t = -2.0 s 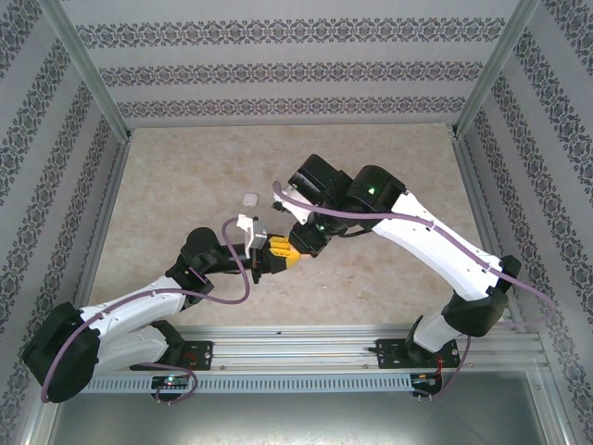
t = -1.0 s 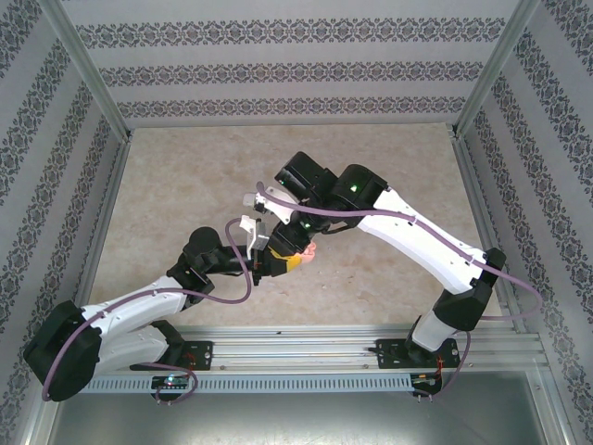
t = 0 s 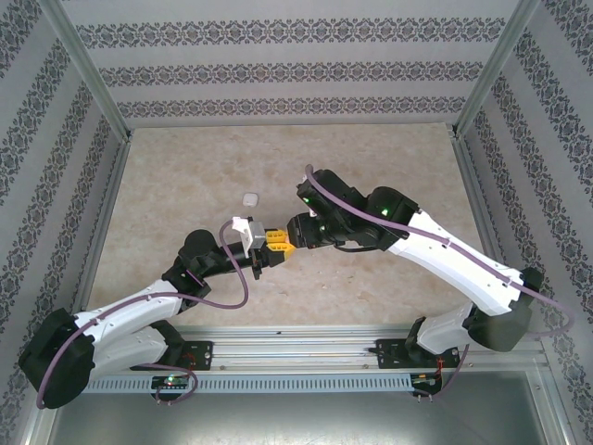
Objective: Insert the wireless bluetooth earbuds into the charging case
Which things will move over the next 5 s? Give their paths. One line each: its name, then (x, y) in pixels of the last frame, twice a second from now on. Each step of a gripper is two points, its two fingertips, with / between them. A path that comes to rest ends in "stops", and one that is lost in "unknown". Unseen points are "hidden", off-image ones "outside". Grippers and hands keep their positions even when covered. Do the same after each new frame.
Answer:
round pink charging case: (296, 239) (296, 238) (294, 233) (293, 232) (293, 231) (293, 230) (292, 230) (292, 231) (291, 230) (290, 228) (288, 225)
robot's left gripper: (292, 239)/(293, 244) (291, 239)/(292, 243) (290, 234)/(291, 238) (289, 232)/(291, 237) (289, 233)/(291, 237) (288, 233)/(290, 238) (288, 234)/(289, 238) (288, 234)/(290, 238) (288, 235)/(290, 239) (288, 235)/(289, 239) (285, 230)/(287, 234)
robot's right gripper: (294, 234)/(308, 231) (294, 234)/(306, 232) (292, 232)/(306, 230) (288, 230)/(301, 228) (292, 228)/(296, 228) (296, 223)/(299, 223) (299, 224)/(302, 224) (297, 226)/(299, 226) (290, 231)/(302, 229) (292, 228)/(307, 226) (298, 225)/(310, 224)

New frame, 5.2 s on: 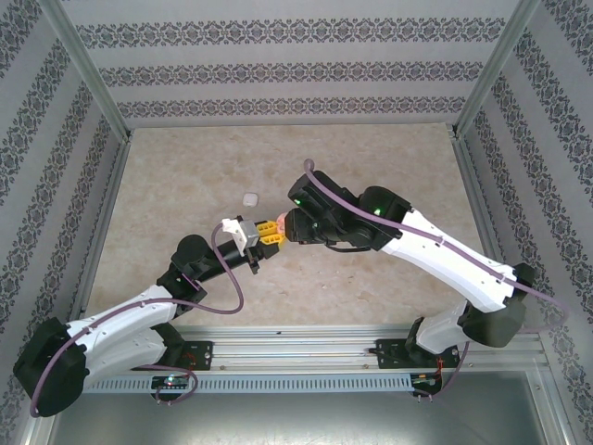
round pink charging case: (287, 224) (287, 226) (288, 230) (289, 233) (293, 244) (297, 255) (296, 261) stops
pink earbud: (284, 228) hidden hidden (285, 235) (289, 246) (292, 256) (291, 261) (291, 261) (290, 261) (290, 261) hidden
robot's left gripper: (283, 228)/(285, 233) (283, 229)/(285, 233) (284, 232)/(286, 237) (284, 235)/(286, 240) (291, 248)/(292, 252) (293, 254)/(294, 259) (292, 261)/(292, 266) stops
robot's right gripper: (292, 227)/(305, 227) (289, 227)/(300, 227) (292, 227)/(296, 227) (292, 230)/(294, 229) (290, 232)/(292, 231) (292, 242)/(293, 241) (294, 250)/(295, 249) (290, 257)/(290, 257) (293, 252)/(293, 251) (292, 255)/(292, 254) (290, 261)/(292, 257)

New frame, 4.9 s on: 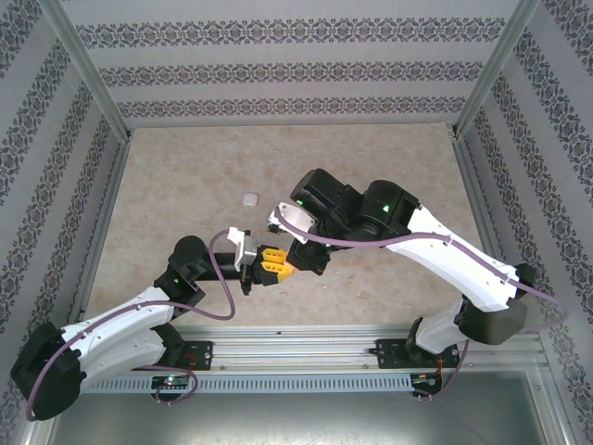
round pink charging case: (296, 261) hidden (296, 259) (289, 245) (277, 240) (273, 241) (273, 243) (273, 243) (275, 241) (280, 234) (284, 222)
pink earbud: hidden hidden hidden (283, 245) (273, 243) (270, 244) (270, 246) (270, 246) (271, 245) (276, 238) (281, 227)
robot's left gripper: (292, 262)/(292, 267) (291, 259)/(292, 264) (291, 259)/(291, 263) (287, 249)/(288, 254) (270, 243)/(273, 246) (269, 245)/(271, 249) (269, 248)/(271, 251) (269, 248)/(272, 251) (268, 247)/(271, 250) (276, 235)/(279, 239) (281, 226)/(283, 230)
robot's right gripper: (291, 260)/(292, 257) (285, 265)/(292, 252) (277, 252)/(287, 238) (300, 215)/(314, 206) (317, 208)/(331, 206) (308, 215)/(320, 212) (309, 218)/(320, 215) (312, 221)/(318, 219) (317, 218)/(320, 218) (307, 198)/(310, 198) (290, 208)/(291, 208)

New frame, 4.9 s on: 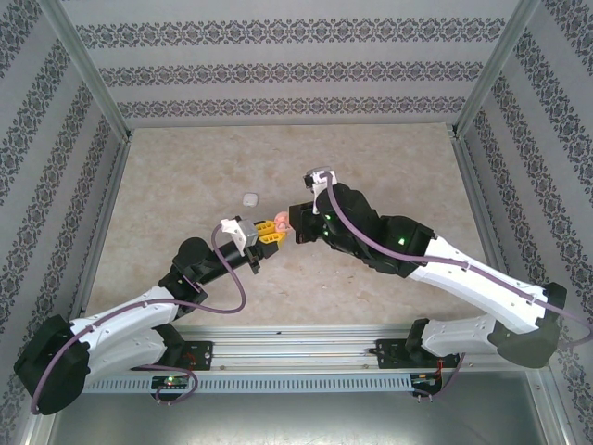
robot's right gripper: (292, 209)/(294, 208) (289, 212)/(290, 212) (287, 213)/(288, 212) (286, 214)/(288, 214) stops

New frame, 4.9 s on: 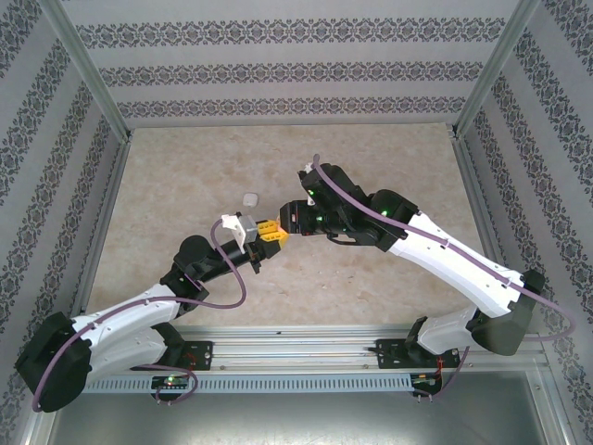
round pink charging case: (287, 222) (288, 223) (289, 224) (290, 225) (291, 226) (292, 226) (295, 227) (303, 229) (303, 228) (302, 226) (296, 220)
pink earbud: hidden (283, 227) (285, 228) (285, 229) (286, 230) (287, 229) (290, 229) (298, 231) hidden hidden hidden
pink earbud: hidden hidden (295, 228) (296, 229) hidden hidden (300, 229) (309, 232) hidden hidden hidden
robot's left gripper: (283, 227)/(286, 231) (284, 227)/(286, 231) (285, 228)/(287, 232) (286, 229)/(288, 233) (286, 230)/(288, 234) (287, 230)/(289, 234) (289, 230)/(291, 234) (298, 232)/(299, 236) (298, 231)/(300, 235) (299, 231)/(300, 234) (293, 220)/(295, 223)
robot's right gripper: (284, 217)/(300, 217) (293, 214)/(302, 214) (295, 216)/(306, 216) (296, 219)/(307, 219) (297, 222)/(307, 223) (298, 229)/(310, 230) (318, 204)/(330, 206) (296, 211)/(301, 214) (295, 218)/(301, 220) (299, 216)/(310, 215) (328, 195)/(346, 193)

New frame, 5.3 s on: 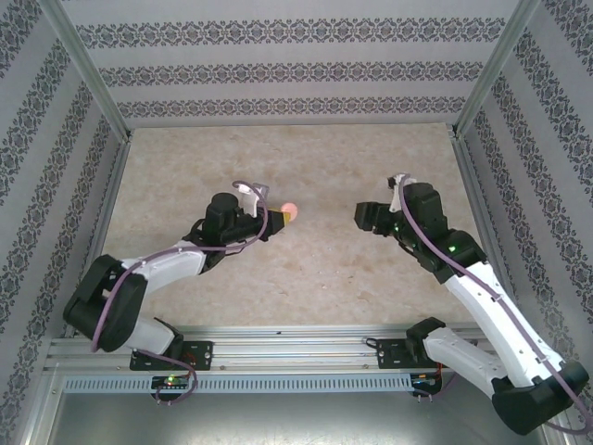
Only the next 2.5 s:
robot's left gripper: (284, 213)/(286, 214) (282, 222)/(285, 222) (270, 213)/(282, 213) (221, 178)/(249, 181) (177, 213)/(209, 216) (179, 215)/(209, 217)
robot's right gripper: (360, 207)/(385, 209) (395, 224)/(427, 234) (402, 219)/(434, 229) (400, 211)/(432, 219) (397, 199)/(428, 205) (387, 199)/(419, 202)

